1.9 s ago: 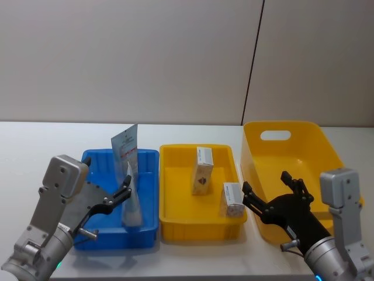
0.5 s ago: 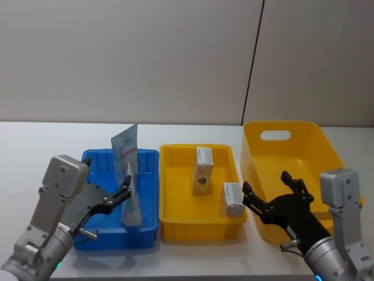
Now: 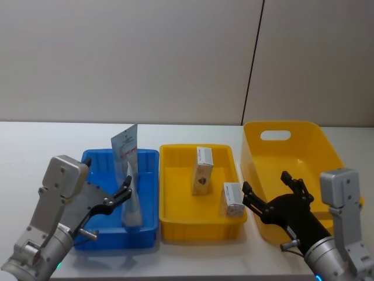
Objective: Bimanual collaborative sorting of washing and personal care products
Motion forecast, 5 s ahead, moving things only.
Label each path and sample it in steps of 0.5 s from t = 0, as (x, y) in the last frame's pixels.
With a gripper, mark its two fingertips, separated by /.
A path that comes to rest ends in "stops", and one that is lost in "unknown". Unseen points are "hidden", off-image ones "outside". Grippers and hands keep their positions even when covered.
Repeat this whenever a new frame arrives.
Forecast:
light blue tube with red logo: (131, 199) (131, 199) (131, 199) (131, 199) (131, 199) (131, 199) (132, 198) (132, 196) (133, 195) (134, 189) (135, 182)
robot's left gripper: (91, 160)/(129, 179) (86, 173)/(125, 190) (89, 192)/(127, 208) (110, 202)/(145, 220) (119, 199)/(153, 216) (122, 196)/(154, 211) (120, 194)/(153, 207) (126, 195)/(147, 203) (128, 194)/(144, 201) (132, 176)/(140, 179) (136, 163)/(143, 166)

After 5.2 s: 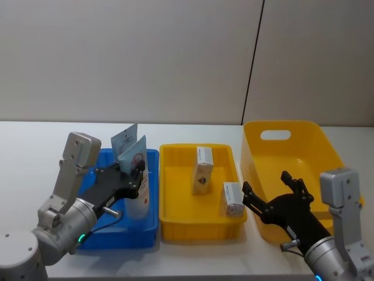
light blue tube with red logo: (135, 179) (138, 164) (142, 149) (160, 155) (184, 177) (194, 187) (198, 192) stops
robot's left gripper: (135, 160)/(142, 163) (123, 134)/(130, 137) (134, 122)/(141, 126) (163, 137)/(170, 141) (190, 161)/(196, 166) (199, 170)/(204, 175) (201, 172)/(206, 178) stops
robot's right gripper: (245, 183)/(283, 172) (245, 183)/(283, 172) (245, 183)/(283, 172) (245, 183)/(283, 172) (239, 184)/(276, 171) (231, 197)/(264, 180) (230, 224)/(257, 200) (224, 223)/(251, 195) (208, 221)/(237, 193) (193, 221)/(221, 193) (177, 216)/(205, 190)

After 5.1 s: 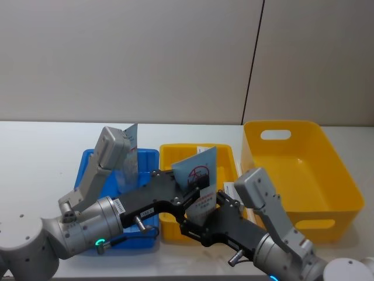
light blue tube with red logo: (199, 193) (198, 193) (196, 191) (210, 179) (252, 149) (298, 128) (333, 132) (330, 149) (328, 165) (327, 176) (328, 177)
robot's left gripper: (202, 173)/(207, 179) (202, 173)/(207, 179) (201, 169)/(212, 182) (195, 163)/(218, 189) stops
robot's right gripper: (176, 214)/(202, 190) (177, 207)/(191, 194) (180, 204)/(189, 196) (201, 189)/(208, 184) (240, 157)/(248, 153) (287, 133)/(296, 130) (322, 140)/(331, 138) (326, 156)/(335, 155) (318, 162)/(344, 158) (313, 165)/(350, 160) (312, 159)/(350, 153)

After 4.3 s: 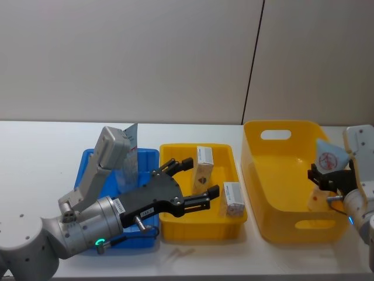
robot's left gripper: (194, 163)/(218, 190) (194, 163)/(218, 190) (194, 162)/(218, 190) (193, 163)/(218, 190) (173, 163)/(201, 188) (146, 163)/(177, 186) (116, 161)/(151, 182) (92, 159)/(130, 178) stops
robot's right gripper: (313, 165)/(349, 159) (313, 165)/(350, 159) (314, 142)/(353, 139) (319, 127)/(358, 126) (289, 147)/(327, 141) (252, 176)/(290, 166) (245, 183)/(283, 172) (245, 183)/(283, 172) (245, 184)/(283, 173) (241, 189)/(277, 178) (225, 198)/(260, 187)

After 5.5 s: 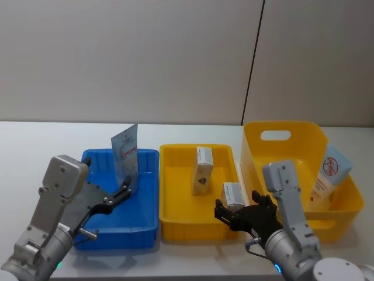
pink and white soap box: (232, 202) (232, 202) (232, 202) (232, 202) (232, 202) (230, 202) (227, 190) (229, 157) (260, 121) (295, 122) (307, 146)
robot's right gripper: (217, 201)/(252, 191) (212, 200)/(247, 191) (212, 197)/(246, 189) (212, 200)/(246, 192) (215, 201)/(240, 195) (221, 201)/(233, 198) (219, 192)/(232, 189) (220, 154)/(233, 152) (257, 105)/(272, 106) (299, 110)/(314, 111) (310, 138)/(325, 140)

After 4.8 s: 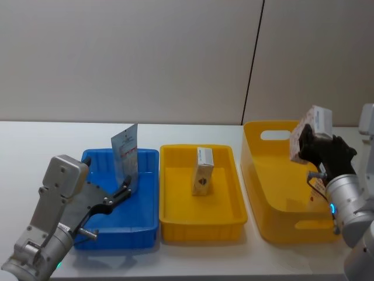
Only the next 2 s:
pink and white soap box: (310, 135) (302, 163) (293, 191) (291, 184) (291, 184)
robot's right gripper: (308, 126)/(323, 127) (311, 156)/(325, 158) (304, 179)/(329, 181) (298, 182)/(337, 185) (295, 162)/(334, 166)

